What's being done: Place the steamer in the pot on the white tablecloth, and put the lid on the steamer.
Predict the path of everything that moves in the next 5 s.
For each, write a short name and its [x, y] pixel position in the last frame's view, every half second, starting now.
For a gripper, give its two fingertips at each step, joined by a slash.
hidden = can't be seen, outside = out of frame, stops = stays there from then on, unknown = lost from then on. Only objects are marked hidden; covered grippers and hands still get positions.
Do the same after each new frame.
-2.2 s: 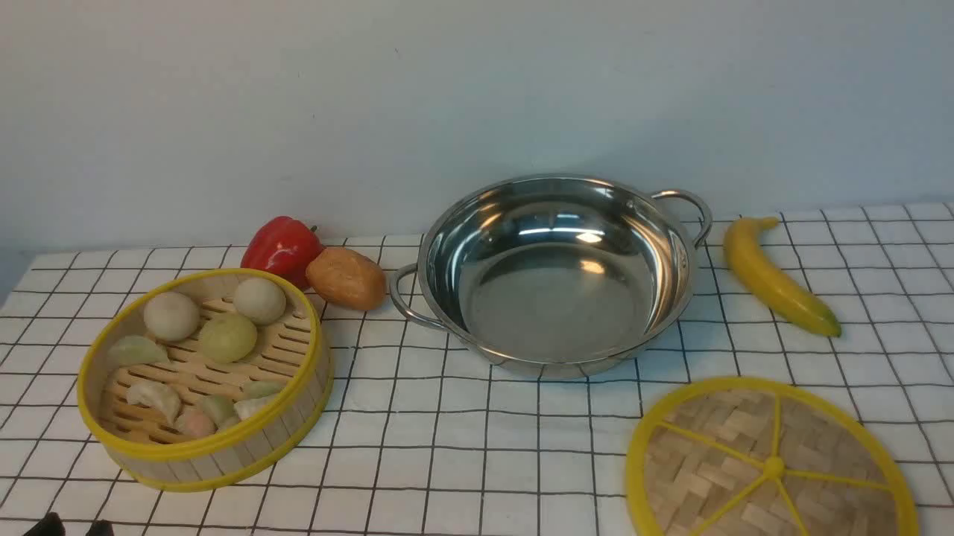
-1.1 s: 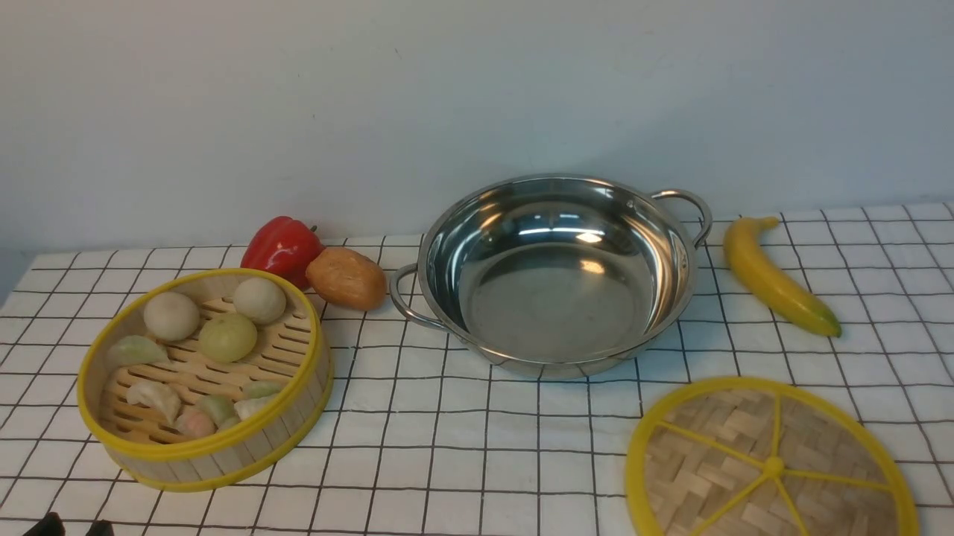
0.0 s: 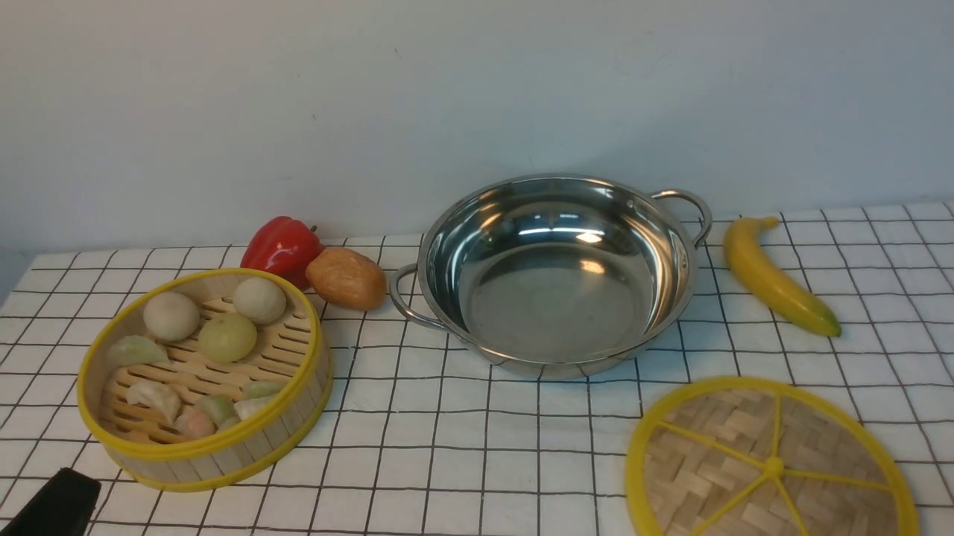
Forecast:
bamboo steamer with dumplings: [206, 380] [206, 380] [206, 380] [206, 380] [206, 380] [206, 380] [206, 380] [173, 345] [133, 301] [341, 224] [532, 228]
robot's left gripper: [72, 499]/[83, 487] outside outside outside [8, 318]/[41, 311] [68, 371]/[98, 367] [63, 398]/[94, 394] [74, 415]/[79, 414] [1, 279]/[8, 279] [299, 164]/[305, 165] [429, 186]/[434, 187]

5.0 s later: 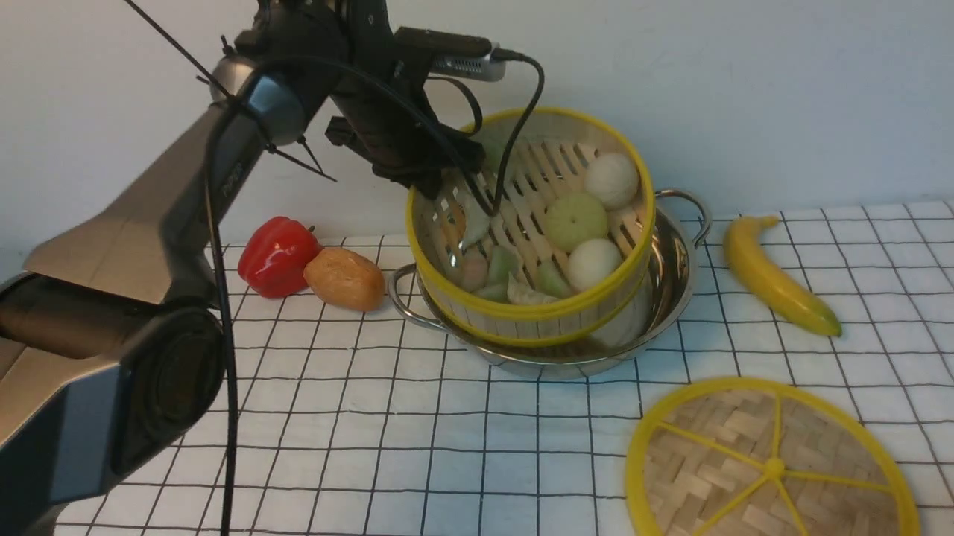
bamboo steamer with dumplings: [532, 228] [547, 250] [552, 257] [556, 264] [554, 270] stops
robot's left gripper: [429, 186]/[434, 187] [448, 215]/[453, 216] [460, 231]/[464, 232] [461, 232]/[471, 234] [450, 204]/[477, 210] [387, 10]/[391, 12] outside outside [82, 298]/[83, 299] [88, 376]/[90, 377] [89, 378]/[91, 379]
robot's right gripper: outside outside outside outside outside outside outside [824, 432]/[855, 430] [793, 451]/[824, 448] [782, 463]/[812, 459] [771, 464]/[800, 461]

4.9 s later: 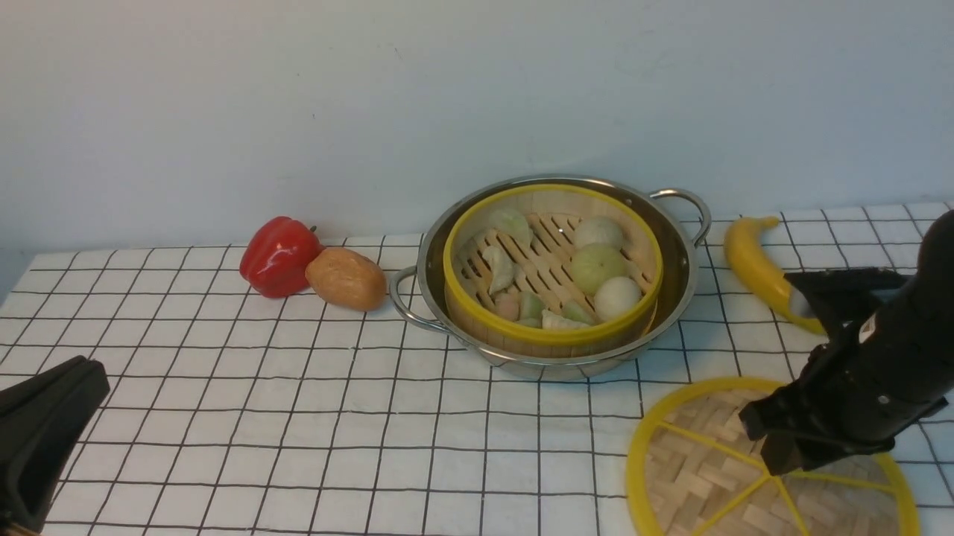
yellow-rimmed woven lid: [772, 478] [775, 476] [738, 400] [687, 318] [580, 221] [561, 228] [561, 241] [561, 247] [559, 255] stops
robot's left gripper: [88, 378]/[91, 379] [89, 378]/[91, 379] [89, 378]/[91, 379] [97, 409]/[100, 410] stops
robot's right gripper: [773, 461]/[803, 458] [769, 466]/[788, 464] [794, 457]/[813, 454] [656, 266]/[674, 262] [560, 154]/[576, 150] [557, 196]/[573, 192] [566, 197]/[582, 193] [558, 215]/[573, 211] [554, 226]/[568, 221] stops

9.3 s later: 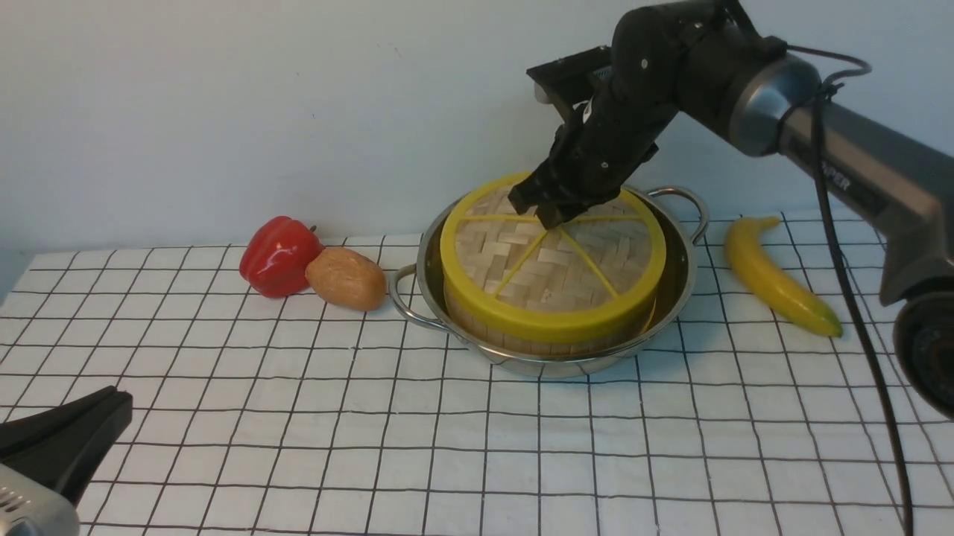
robot's left gripper: [116, 408]/[119, 410] [116, 408]/[119, 410] [116, 408]/[119, 410] [108, 381]/[112, 383] [106, 380]/[114, 384] [104, 380]/[117, 387] [102, 380]/[120, 389] [101, 381]/[124, 393] [100, 382]/[127, 395] [95, 382]/[126, 397] outside
robot's right gripper: [546, 219]/[560, 214] [546, 219]/[560, 214] [530, 196]/[588, 176] outside [950, 193]/[950, 193] [946, 297]/[947, 297] outside outside outside outside outside

